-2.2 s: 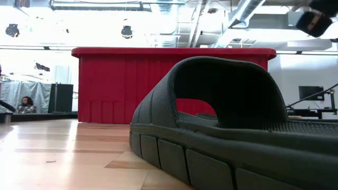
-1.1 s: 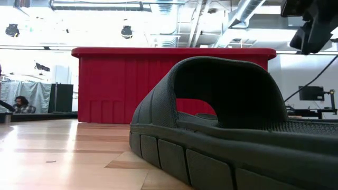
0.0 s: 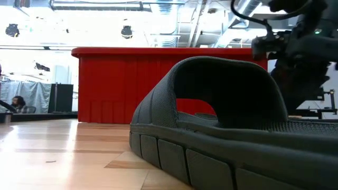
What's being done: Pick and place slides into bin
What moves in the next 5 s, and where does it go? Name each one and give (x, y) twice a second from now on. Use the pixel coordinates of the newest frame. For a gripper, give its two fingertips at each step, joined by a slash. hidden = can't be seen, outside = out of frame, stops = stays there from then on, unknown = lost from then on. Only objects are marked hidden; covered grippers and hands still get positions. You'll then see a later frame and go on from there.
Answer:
black slide sandal: (275, 113) (272, 112) (270, 96) (269, 76) (268, 53) (266, 30) (256, 18) (240, 13) (227, 20) (218, 27) (215, 32)
robot's right gripper: (285, 111)/(281, 112) (265, 109)/(263, 109) (263, 102)/(263, 102) (261, 76)/(261, 76) (258, 56)/(258, 56) (254, 37)/(254, 37) (246, 21)/(246, 21) (234, 13)/(234, 13) (227, 20)/(227, 20) (220, 27)/(220, 27) (221, 29)/(221, 29)

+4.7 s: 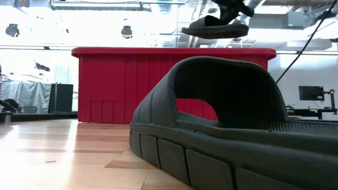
robot's right gripper: (220, 28)/(220, 28) (222, 33)/(222, 33) (215, 56)/(215, 56) (219, 69)/(219, 69) (228, 69)/(228, 69) (232, 71)/(232, 71) (231, 83)/(231, 83) (231, 84)/(231, 84) (227, 85)/(229, 85) (226, 84)/(228, 84) (206, 58)/(208, 58)

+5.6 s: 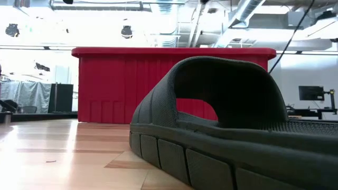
robot's right gripper: (202, 3)/(204, 3) outside outside outside outside outside outside outside outside outside outside

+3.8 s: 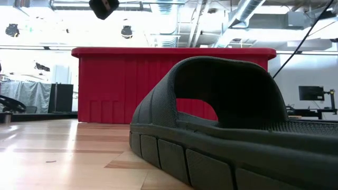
black slide sandal: (237, 129) (237, 129) (237, 129) (237, 129) (237, 129) (237, 129) (237, 129) (237, 129) (237, 129) (240, 128) (244, 123)
robot's left gripper: outside outside outside outside (176, 11)/outside (171, 79)/(180, 70) (161, 95)/(170, 88) (158, 99)/(167, 93) (154, 98)/(163, 90) (156, 128)/(165, 124) (169, 135)/(170, 135)

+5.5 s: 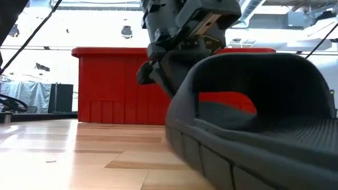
black slide sandal: (259, 126) (236, 121) (221, 105) (205, 68) (189, 31) (175, 6) (176, 17) (176, 26) (175, 32) (180, 57) hidden
robot's left gripper: (190, 113)/(190, 113) (174, 88)/(174, 88) (171, 46)/(171, 46) (170, 18)/(170, 17) outside outside outside (163, 10)/(163, 10) (163, 13)/(163, 13) (172, 37)/(172, 37) (180, 53)/(180, 53)

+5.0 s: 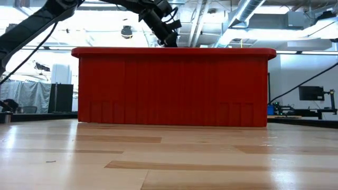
robot's left gripper: (180, 53)/(180, 53) (187, 60)/(187, 60) (188, 66)/(188, 66) (191, 72)/(191, 72) (192, 86)/(192, 86) (194, 84)/(195, 84) (193, 84)/(194, 85) (192, 84)/(194, 85) (190, 55)/(192, 54) (172, 4)/outside outside
robot's right gripper: outside (252, 1)/(253, 2) (252, 1)/(254, 2) (252, 1)/(254, 2) (252, 1)/(254, 2) (252, 1)/(254, 2) (252, 1)/(254, 2) (252, 1)/(254, 2) (252, 1)/(254, 2) outside outside

